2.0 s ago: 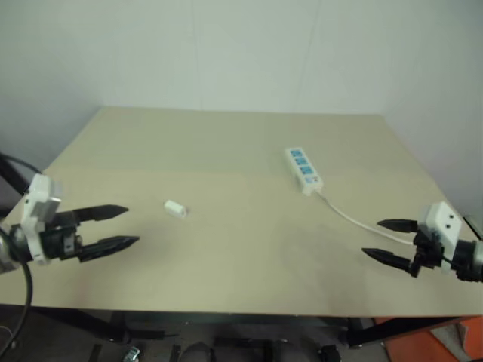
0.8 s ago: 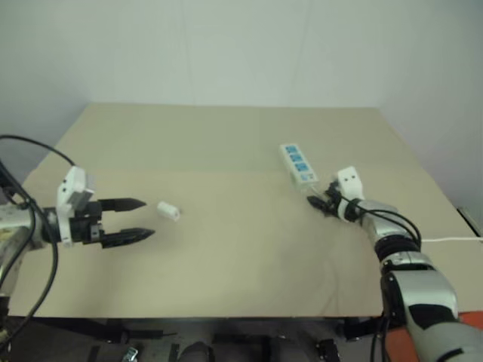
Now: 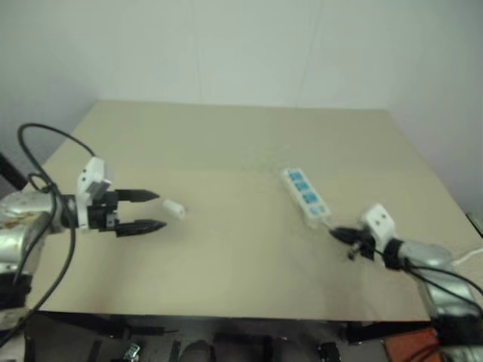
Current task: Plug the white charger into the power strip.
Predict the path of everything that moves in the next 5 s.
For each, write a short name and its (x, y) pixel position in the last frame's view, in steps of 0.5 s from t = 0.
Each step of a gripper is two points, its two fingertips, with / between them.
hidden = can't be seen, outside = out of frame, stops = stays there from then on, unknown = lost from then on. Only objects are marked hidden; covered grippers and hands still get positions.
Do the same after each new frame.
white charger: (174, 209) (169, 210) (169, 210) (169, 210) (169, 210) (169, 210) (169, 210) (169, 210) (169, 210) hidden (227, 170)
white power strip with blue sockets: (306, 197) (306, 209) (305, 206) (306, 205) (303, 205) (300, 204) (300, 205) (300, 206) (299, 206) (299, 207) (249, 226)
left gripper: (160, 196)/(168, 224) (180, 185)/(183, 212) (185, 184)/(187, 210) (185, 187)/(186, 214) (191, 192)/(186, 219) (196, 198)/(186, 225) (187, 203)/(175, 228) (180, 206)/(167, 228) (178, 205)/(168, 224) (181, 206)/(176, 216) (232, 156)/(238, 170)
right gripper: (332, 228)/(329, 232) (337, 231)/(318, 241) (334, 224)/(309, 231) (327, 218)/(303, 224) (323, 216)/(299, 222) (319, 214)/(296, 220) (319, 215)/(295, 221) (318, 215)/(295, 222) (318, 215)/(295, 222) (318, 216)/(296, 224) (275, 222)/(263, 245)

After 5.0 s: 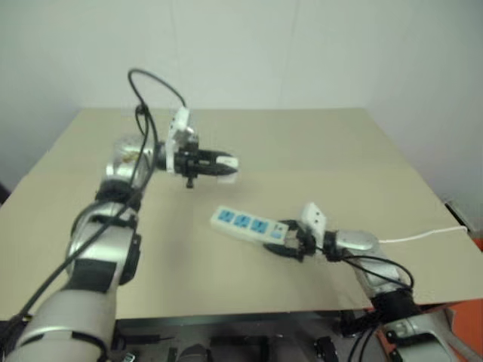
white charger: (227, 170) (232, 215) (246, 222) (251, 227) (251, 231) (251, 236) (251, 239) (250, 241) (251, 240) (257, 235) (257, 234)
white power strip with blue sockets: (249, 226) (232, 235) (236, 238) (236, 240) (237, 241) (238, 243) (239, 243) (239, 244) (239, 243) (244, 238) (245, 238)
left gripper: (232, 156)/(238, 170) (240, 203)/(242, 214) (253, 210)/(255, 221) (258, 215)/(261, 226) (258, 220)/(261, 232) (258, 225)/(260, 237) (258, 229)/(259, 242) (255, 229)/(255, 246) (236, 221)/(233, 249) (190, 206)/(189, 233) (146, 225)/(144, 255)
right gripper: (275, 222)/(263, 245) (260, 225)/(250, 252) (263, 228)/(254, 255) (264, 230)/(254, 258) (264, 231)/(254, 259) (265, 233)/(255, 261) (265, 234)/(255, 261) (265, 235)/(256, 262) (270, 233)/(261, 261) (295, 227)/(290, 256) (381, 234)/(374, 268)

